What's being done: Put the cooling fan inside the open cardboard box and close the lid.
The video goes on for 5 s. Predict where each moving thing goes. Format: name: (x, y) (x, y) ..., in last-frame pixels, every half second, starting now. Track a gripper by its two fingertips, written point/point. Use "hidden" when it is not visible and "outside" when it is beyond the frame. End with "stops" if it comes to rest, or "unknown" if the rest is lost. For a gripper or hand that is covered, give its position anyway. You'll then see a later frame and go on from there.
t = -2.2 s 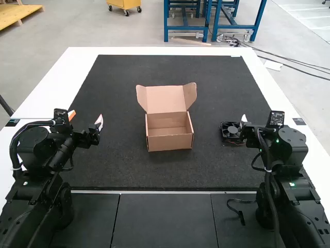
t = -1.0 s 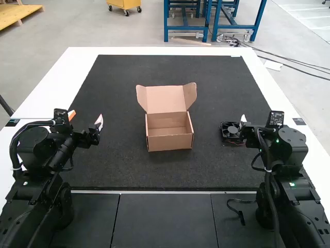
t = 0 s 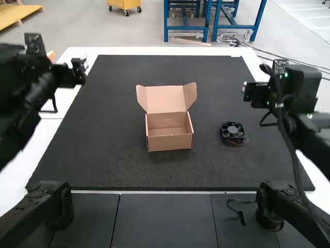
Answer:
left gripper: (53, 52)/(86, 55) (99, 67)/(111, 70) (111, 78)/(122, 82) (122, 89)/(134, 95) (131, 99)/(143, 107) (129, 105)/(141, 112) (127, 106)/(139, 113) stops
right gripper: (245, 83)/(273, 83) (243, 80)/(266, 81) (245, 93)/(268, 95) (246, 107)/(270, 109) (246, 119)/(271, 122) (243, 123)/(266, 125) (241, 125)/(264, 127) (240, 128)/(262, 131) (240, 131)/(261, 134) (241, 130)/(257, 133) (242, 128)/(252, 130)

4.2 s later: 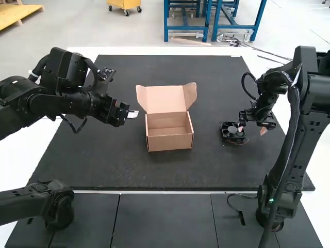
black cooling fan: (233, 132) (233, 130) (234, 128) (236, 121) (238, 106) (231, 99) (206, 106) (187, 111) (180, 115) (176, 113) (171, 114)
left gripper: (127, 106)/(139, 114) (127, 107)/(138, 114) (126, 107)/(138, 114) (124, 107)/(136, 115) (119, 107)/(133, 118) (115, 105)/(133, 119) (115, 105)/(133, 118) (113, 106)/(131, 119) (106, 110)/(126, 124) (103, 110)/(124, 124) (104, 107)/(125, 121)
right gripper: (240, 132)/(261, 135) (241, 129)/(255, 132) (243, 127)/(249, 128) (245, 119)/(248, 121) (249, 105)/(252, 107) (243, 99)/(245, 101) (217, 105)/(220, 106) (199, 109)/(202, 110) (191, 113)/(194, 114) (187, 111)/(189, 112) (181, 112)/(183, 113)

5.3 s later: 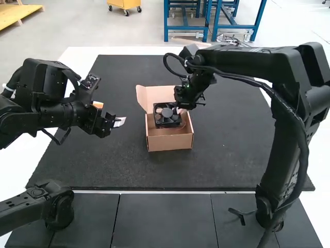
black cooling fan: (168, 115) (168, 120) (169, 125) (168, 129) (167, 131) stops
left gripper: (104, 105)/(126, 120) (104, 105)/(126, 120) (104, 105)/(126, 120) (104, 105)/(126, 120) (105, 104)/(126, 119) (106, 103)/(126, 116) (112, 103)/(125, 109) (123, 102)/(130, 105) (126, 101)/(130, 102) (126, 99)/(127, 100) (124, 98)/(126, 99)
right gripper: (177, 113)/(180, 114) (178, 118)/(181, 119) (178, 123)/(181, 124) (177, 127)/(180, 128) (169, 115)/(181, 117) (163, 100)/(185, 103) (171, 90)/(190, 92) (182, 91)/(186, 96) (184, 92)/(187, 95) (185, 91)/(187, 93) (186, 85)/(187, 86)

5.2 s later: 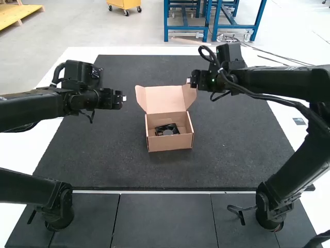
left gripper: (125, 98)/(126, 99) (129, 99)/(130, 100) (130, 97)/(131, 98) (131, 94)/(132, 95) (132, 93)/(133, 94) (134, 93)/(135, 94) (134, 94)/(135, 95) (136, 94)/(137, 95) (138, 94)/(139, 95) (140, 95)/(141, 96) (142, 96)/(143, 97)
right gripper: (187, 81)/(188, 82) (186, 81)/(187, 83) (187, 83)/(188, 85) (188, 86)/(189, 87) (189, 87)/(190, 88) (191, 86)/(192, 88) (191, 86)/(192, 88) (191, 89)/(192, 91) (190, 92)/(191, 93) (189, 94)/(190, 96) (188, 97)/(189, 99)

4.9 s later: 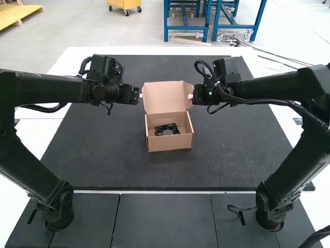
brown cardboard box: (168, 117) (168, 117) (168, 118) (168, 119) (168, 120) (169, 121) (169, 122) (169, 124) stops
left gripper: (142, 96)/(143, 97) (144, 99)/(145, 100) (146, 103)/(147, 104) (146, 107)/(147, 108) (145, 110)/(146, 111) (144, 113)/(145, 114) (146, 116)/(147, 117) (147, 117)/(148, 118) (147, 121)/(148, 123) stops
right gripper: (188, 96)/(189, 98) (187, 101)/(188, 103) (186, 106)/(187, 107) (186, 111)/(187, 112) (186, 115)/(186, 116) (186, 119)/(186, 120) (186, 120)/(186, 122) (186, 125)/(187, 126) (183, 127)/(183, 129) (182, 126)/(182, 128) (182, 123)/(182, 125)

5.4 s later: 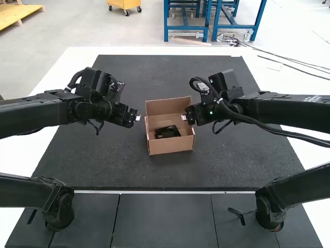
brown cardboard box: (170, 126) (170, 126) (170, 126) (170, 126) (170, 127) (170, 128) (170, 132) stops
left gripper: (140, 117)/(140, 119) (138, 101)/(138, 103) (139, 88)/(139, 89) (151, 85)/(151, 86) (158, 93)/(158, 94) (165, 101)/(164, 103) (168, 109)/(167, 111) (169, 115)/(168, 116) (170, 119)/(169, 120) (170, 124)/(169, 126) (169, 129)/(168, 130)
right gripper: (181, 117)/(182, 118) (188, 113)/(189, 114) (194, 109)/(195, 110) (193, 104)/(193, 106) stops

